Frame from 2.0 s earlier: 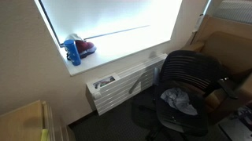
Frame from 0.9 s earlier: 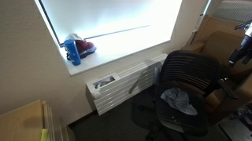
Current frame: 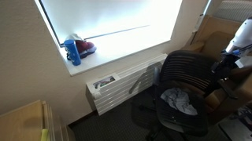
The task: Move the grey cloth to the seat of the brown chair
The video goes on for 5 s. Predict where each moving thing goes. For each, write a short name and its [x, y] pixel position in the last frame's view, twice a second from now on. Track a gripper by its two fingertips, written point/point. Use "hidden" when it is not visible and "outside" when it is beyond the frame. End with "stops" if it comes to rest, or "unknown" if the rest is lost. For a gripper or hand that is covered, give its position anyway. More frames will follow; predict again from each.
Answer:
gripper: [225, 72]/[213, 74] [223, 78]/[211, 81] [216, 82]/[205, 85] [210, 83]/[199, 85] [205, 90]/[194, 92] [204, 89]/[193, 91] [199, 98]/[189, 100] [195, 97]/[186, 99] [194, 96]/[184, 97] [191, 98]/[184, 98] [185, 95]/[183, 96]

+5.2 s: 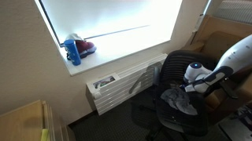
grey cloth: [179, 101] [179, 101] [179, 101] [179, 101] [179, 101] [177, 91] [175, 81] [174, 70] [184, 50] [191, 45] [205, 46]
gripper: [184, 90]/[184, 90] [188, 82]/[186, 82] [191, 94]/[183, 95] [185, 96]/[177, 95] [182, 94]/[178, 93] [175, 87]/[174, 87] [173, 74]/[172, 73] [176, 56]/[175, 55] [194, 34]/[193, 33] [203, 28]/[202, 27] [218, 14]/[218, 12]

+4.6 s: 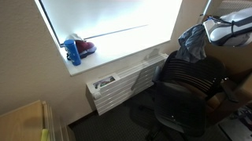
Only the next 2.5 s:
grey cloth: [192, 44] [208, 47] [224, 49] [239, 52] [237, 54] [235, 57]
gripper: [203, 27]/[202, 26] [226, 11]/[226, 9] outside [250, 34]/outside [246, 37]/[247, 36] [250, 46]/outside

